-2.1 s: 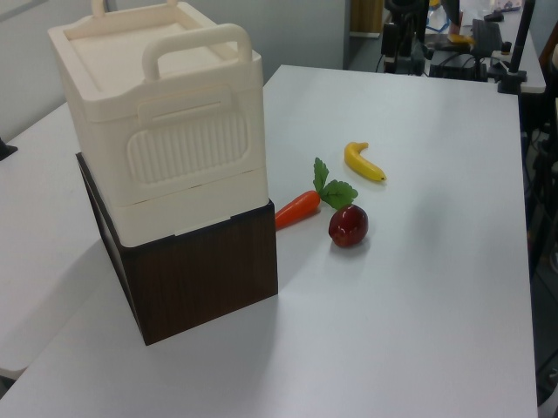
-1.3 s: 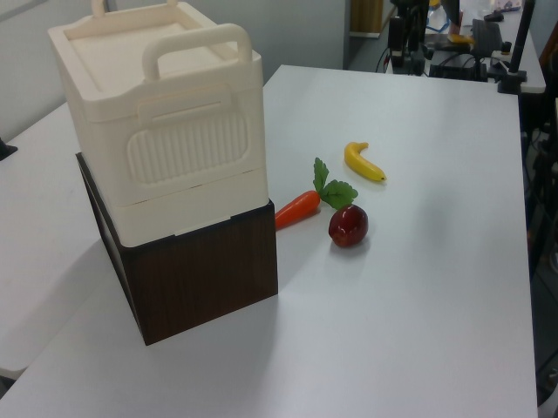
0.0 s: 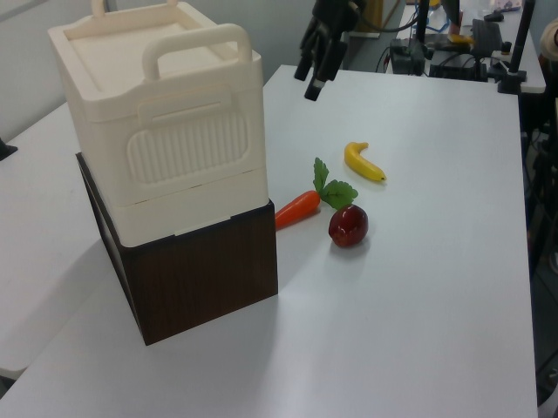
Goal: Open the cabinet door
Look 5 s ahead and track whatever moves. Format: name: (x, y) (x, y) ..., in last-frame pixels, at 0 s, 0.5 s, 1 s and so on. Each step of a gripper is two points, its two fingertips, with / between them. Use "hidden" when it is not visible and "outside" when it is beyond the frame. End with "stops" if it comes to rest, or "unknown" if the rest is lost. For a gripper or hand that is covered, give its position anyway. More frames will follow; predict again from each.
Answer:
cream cabinet door: (227, 99) (227, 99) (227, 99) (227, 99) (228, 99) (235, 99) (243, 97) (246, 96) (247, 95) (248, 94) (251, 93)
gripper: (300, 80)/(309, 99) (273, 96)/(289, 119) (253, 114)/(266, 134) (254, 122)/(260, 131) (261, 124)/(264, 128) (270, 122)/(273, 126) (299, 112)/(306, 120) (331, 85)/(346, 98) (342, 82)/(351, 94) (310, 54)/(314, 66) (274, 65)/(276, 82)

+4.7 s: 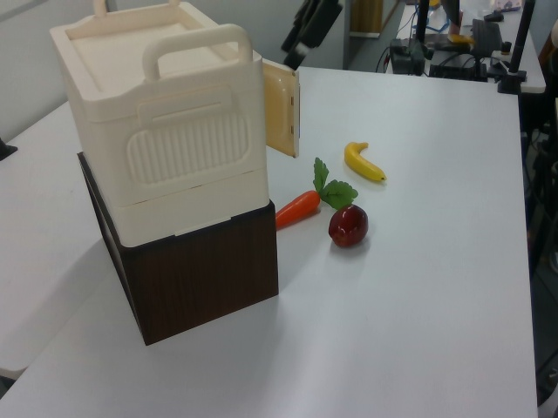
cream cabinet door: (248, 94) (254, 91) (260, 85) (261, 66) (248, 58) (259, 64) stops
gripper: (284, 53)/(287, 67) (274, 69)/(276, 87) (289, 61)/(288, 81) (308, 23)/(298, 40) (318, 27)/(307, 44) (312, 37)/(300, 54) (308, 40)/(296, 57) (340, 58)/(330, 76) (391, 71)/(381, 90) (405, 66)/(395, 85) (407, 64)/(397, 82)

